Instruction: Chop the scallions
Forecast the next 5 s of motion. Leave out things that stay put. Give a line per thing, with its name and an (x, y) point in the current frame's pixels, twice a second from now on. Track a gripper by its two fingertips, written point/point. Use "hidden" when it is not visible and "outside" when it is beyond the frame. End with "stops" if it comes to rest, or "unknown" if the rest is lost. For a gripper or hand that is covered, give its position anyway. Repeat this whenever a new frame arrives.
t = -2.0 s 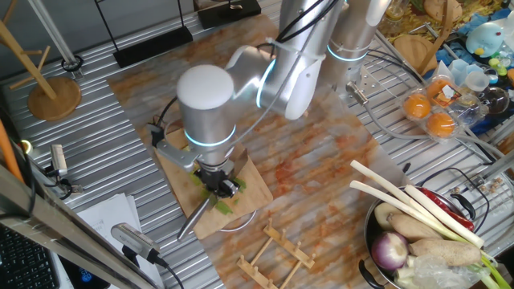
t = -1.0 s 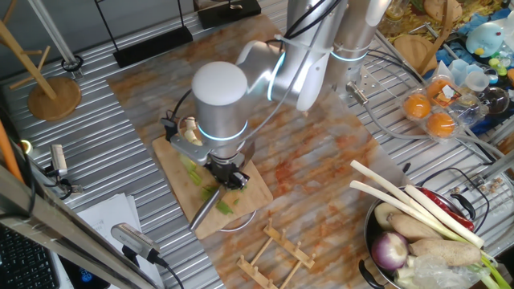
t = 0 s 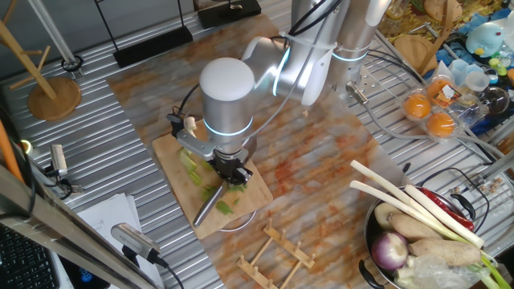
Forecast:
steel kitchen knife: (226, 181) (226, 182) (219, 188) (215, 192) (218, 188) (224, 183) (217, 188) (210, 195) (218, 188) (225, 183) (215, 187)
green scallion leaf piece: (210, 193) (210, 193) (209, 193) (208, 193) (208, 194) (206, 194) (205, 195) (204, 196) stops
gripper: (231, 183)/(231, 183) (231, 184)/(231, 184) (224, 190)/(224, 190) (219, 196)/(219, 196) (224, 191)/(223, 190) (230, 183)/(230, 183) (220, 193)/(219, 193) (215, 199)/(214, 198) (222, 191)/(222, 191) (229, 182)/(229, 182) (220, 188)/(220, 188)

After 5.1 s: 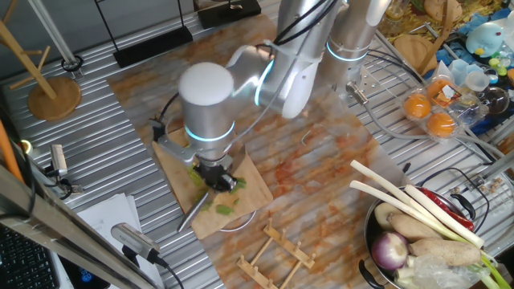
steel kitchen knife: (212, 188) (210, 185) (208, 181) (208, 177) (212, 185) (222, 198) (229, 204) (231, 207) (233, 210) (241, 219) (247, 226)
gripper: (218, 192)/(217, 192) (216, 187)/(216, 187) (216, 183)/(215, 183) (214, 178)/(213, 178) (218, 187)/(218, 186) (233, 202)/(232, 202) (241, 204)/(241, 204) (242, 210)/(241, 210) (242, 210)/(241, 209) (241, 211)/(241, 210) (255, 231)/(254, 230)

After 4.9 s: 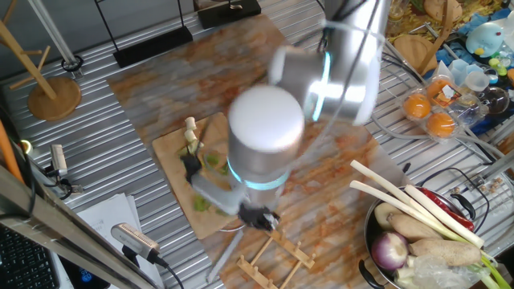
steel kitchen knife: (247, 226) (248, 232) (250, 240) (251, 246) (251, 247) (251, 249) (252, 251) (254, 254) stops
gripper: (250, 221)/(250, 221) (257, 234)/(257, 233) (255, 244)/(255, 243) (254, 249)/(253, 249) (253, 250)/(253, 250) (253, 254)/(253, 254) stops

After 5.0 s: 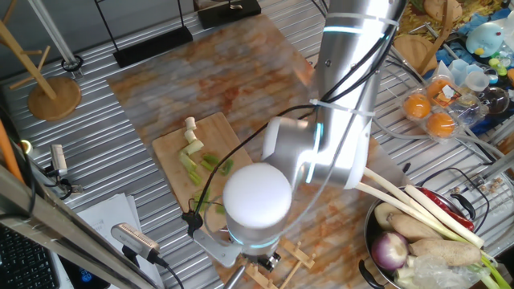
gripper: (255, 255)/(255, 255) (252, 256)/(252, 256) (253, 254)/(253, 254) (254, 254)/(254, 253) (254, 254)/(253, 254) (254, 254)/(253, 254) (254, 254)/(254, 254) (257, 256)/(251, 252) (260, 251)/(254, 246) (255, 244)/(248, 239) (252, 238)/(246, 234)

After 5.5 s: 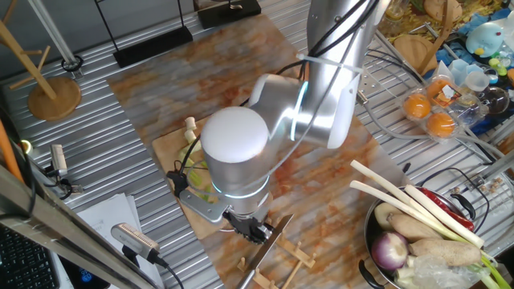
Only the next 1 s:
gripper: (254, 239)/(248, 235) (252, 235)/(246, 231) (243, 221)/(236, 217)

